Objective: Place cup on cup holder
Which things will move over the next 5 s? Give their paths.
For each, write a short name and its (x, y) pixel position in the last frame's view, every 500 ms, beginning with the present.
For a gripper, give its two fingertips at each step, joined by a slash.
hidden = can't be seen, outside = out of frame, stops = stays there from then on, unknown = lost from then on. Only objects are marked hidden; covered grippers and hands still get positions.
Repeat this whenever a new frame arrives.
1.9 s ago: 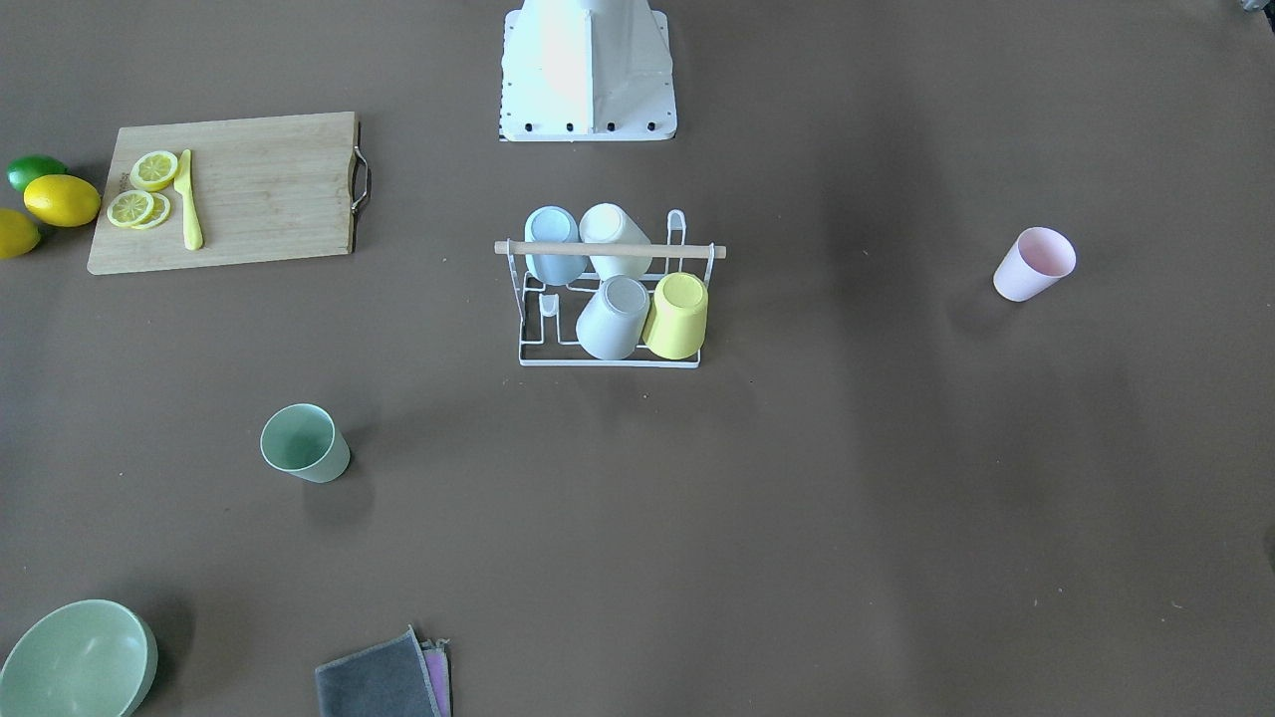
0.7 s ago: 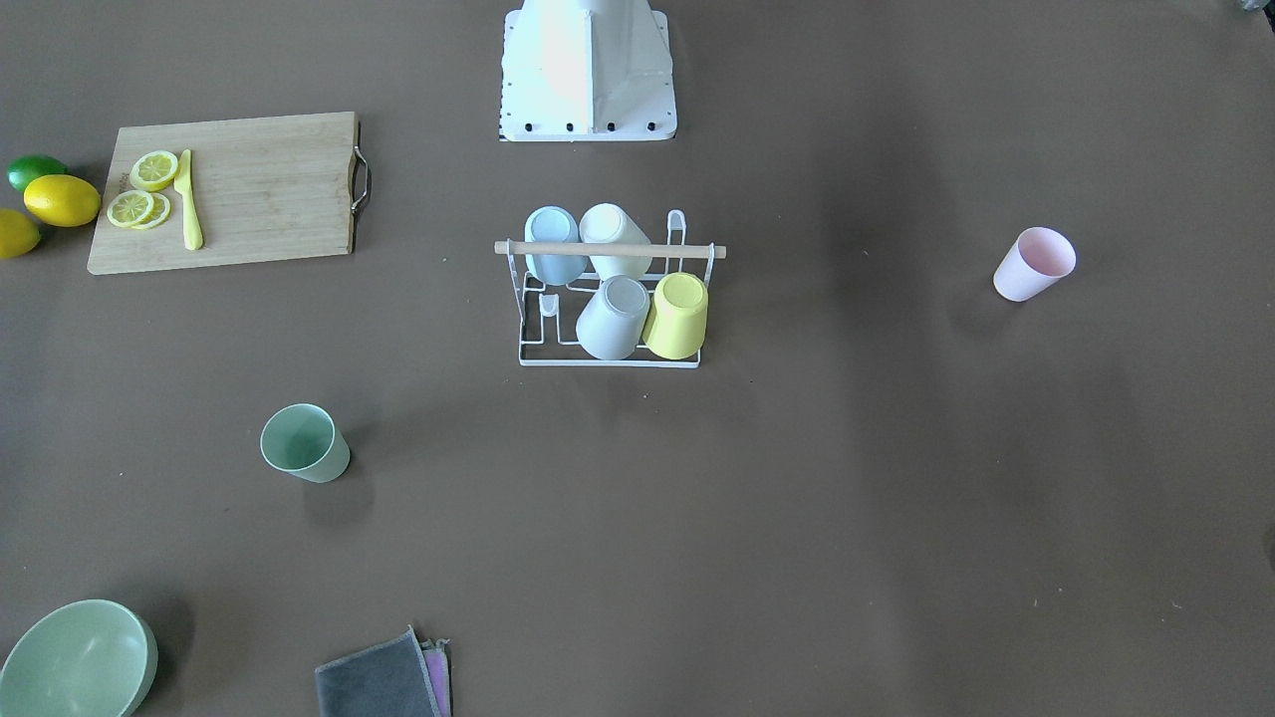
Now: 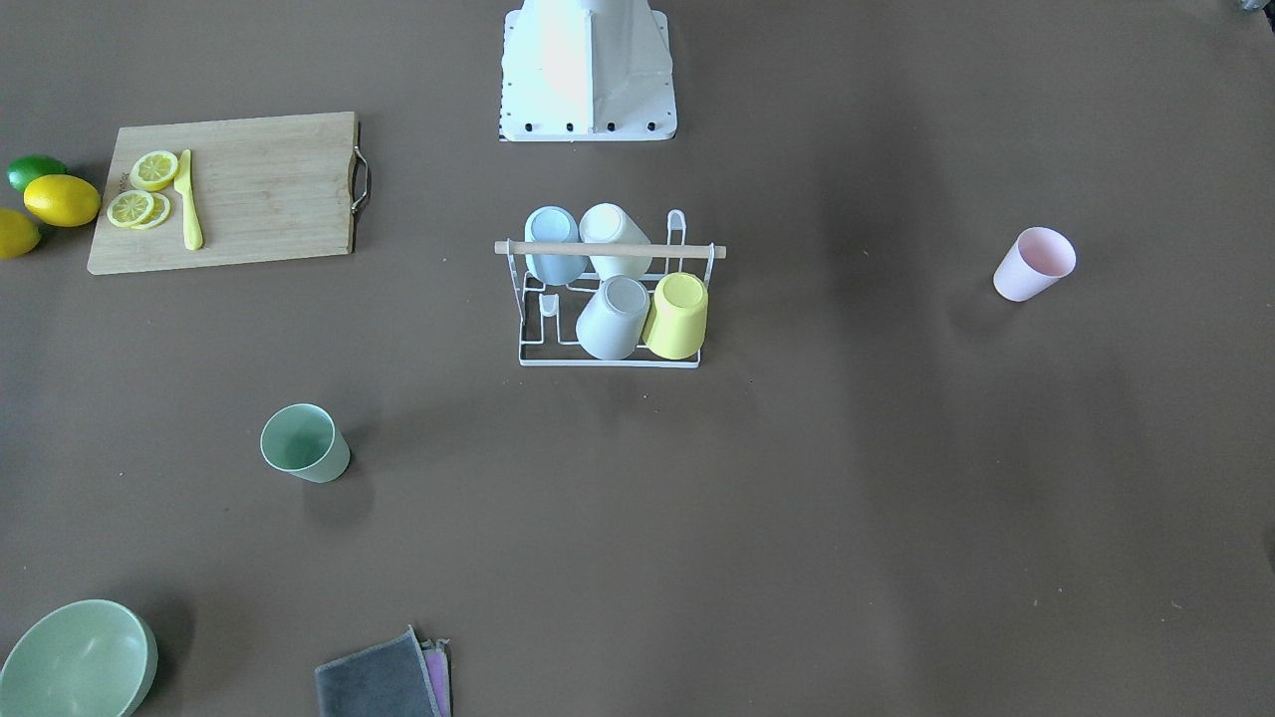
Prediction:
robot's left gripper: outside outside outside outside (1264, 218)/(1188, 210) (1209, 241)/(1129, 227) (1149, 267)/(1073, 242) (1115, 294)/(1046, 262) (1098, 298)/(1034, 264) (1075, 296)/(1015, 260) (1053, 290)/(996, 254)
robot's right gripper: outside outside outside outside outside outside outside (81, 369)/outside (178, 452)/(74, 461) (248, 517)/(147, 535) (301, 530)/(207, 556)

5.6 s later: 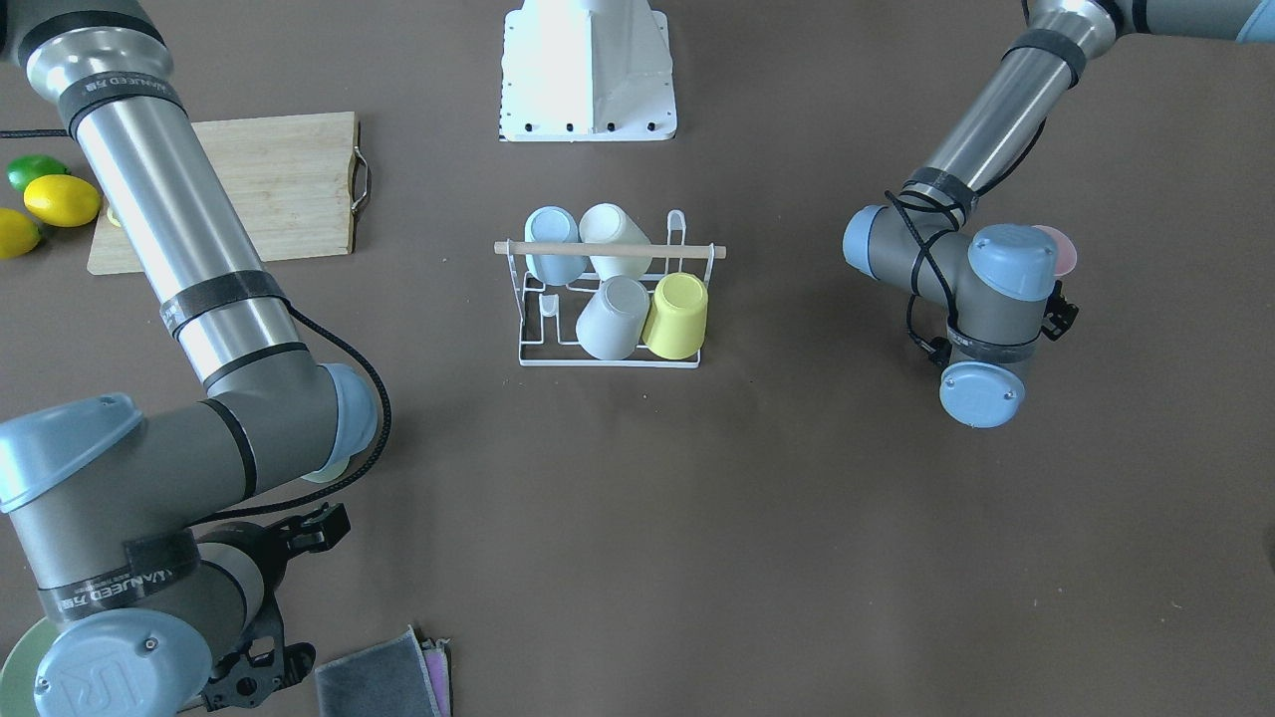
pink cup: (1034, 263) (1034, 263) (1035, 263) (1037, 263) (1023, 273) (984, 274) (915, 255) (851, 218) (794, 166) (746, 145) (728, 138)
mint green cup: (305, 442) hidden hidden hidden hidden hidden hidden hidden (279, 490) (311, 492) (343, 501)
robot's left gripper: (1049, 284)/(994, 248) (1060, 281)/(1004, 245) (1064, 276)/(1009, 240) (1061, 268)/(1019, 242) (1068, 281)/(1026, 255) (1006, 281)/(963, 257) (937, 277)/(897, 246) (843, 248)/(805, 208) (802, 203)/(759, 163) (748, 168)/(702, 135) (742, 148)/(691, 120)
robot's right gripper: (322, 513)/(234, 539) (356, 487)/(274, 512) (368, 466)/(289, 490) (355, 451)/(278, 477) (357, 442)/(282, 468) (355, 439)/(282, 465) (338, 445)/(283, 465) (328, 458)/(271, 484) (337, 490)/(272, 521) (364, 491)/(295, 525) (395, 496)/(327, 535)

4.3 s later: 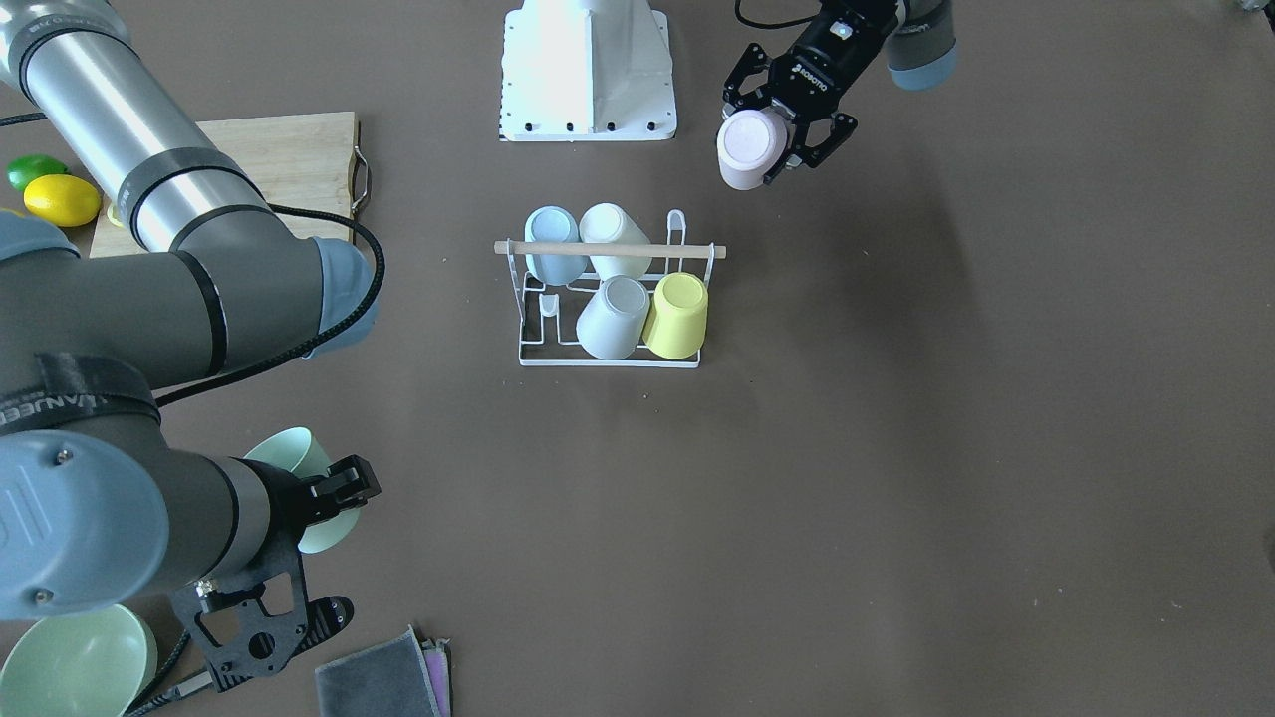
pink cup: (751, 147) (733, 140) (717, 135) (715, 152) (705, 172) (696, 192) (687, 204) (680, 209) (676, 217) (675, 226) (674, 234)
mint green cup: (301, 490) (333, 498) (363, 503) (369, 467) (434, 403) (498, 339) (535, 306) (551, 298) stops
robot's left gripper: (763, 178)/(717, 142) (740, 152)/(691, 123) (738, 160)/(685, 133) (736, 179)/(683, 152) (716, 211)/(665, 184) (712, 221)/(661, 194) (703, 233)/(654, 207) (696, 234)/(647, 208) (708, 235)/(642, 199) (733, 217)/(664, 177) (787, 217)/(715, 181)
robot's right gripper: (355, 497)/(287, 531) (382, 490)/(312, 527) (421, 498)/(358, 545) (423, 461)/(370, 518) (489, 412)/(444, 475) (549, 318)/(520, 384) (581, 261)/(560, 326) (590, 267)/(569, 329) (595, 284)/(574, 344) stops

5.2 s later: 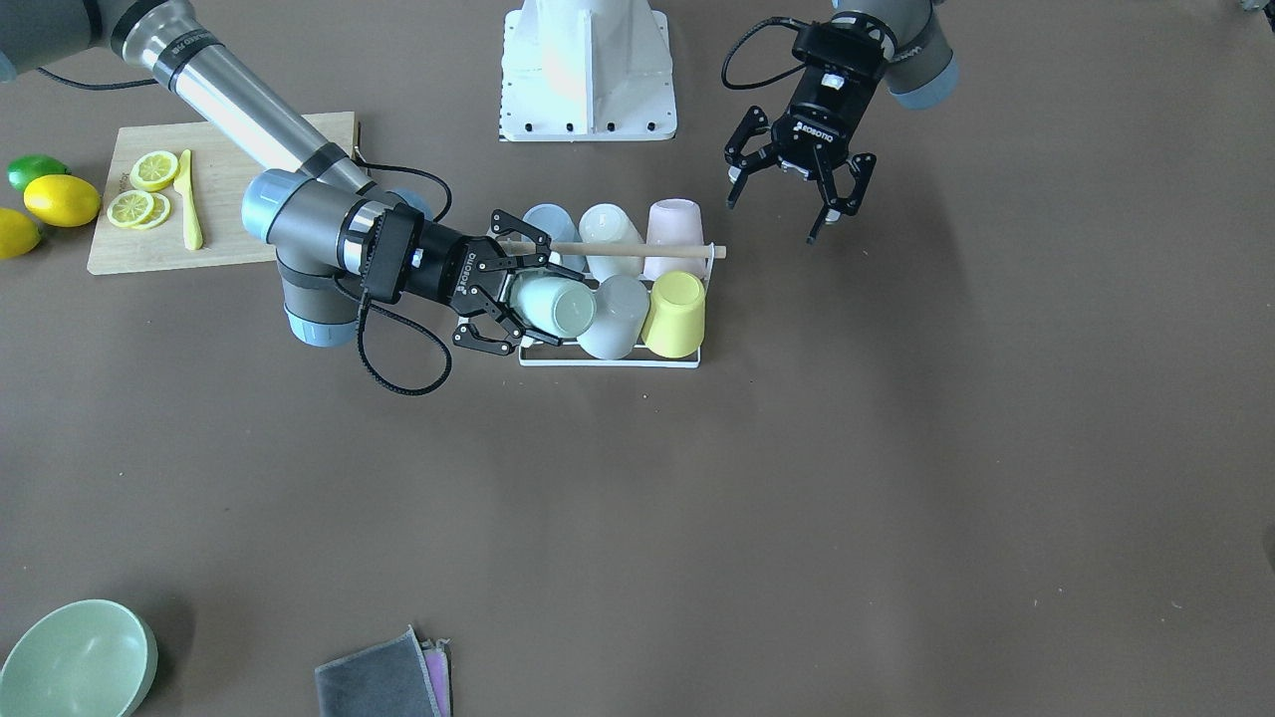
robot's left gripper: (806, 239)/(732, 206) (916, 317)/(839, 287) (1114, 320)/(1035, 310) (1267, 279)/(1192, 297) outside outside outside outside outside stops
robot's right gripper: (586, 285)/(566, 344) (572, 269)/(547, 346) (549, 284)/(519, 367) (502, 403)/(443, 489) (374, 488)/(281, 570) (281, 521)/(181, 555) (202, 450)/(110, 452) (127, 332)/(38, 332) outside outside outside

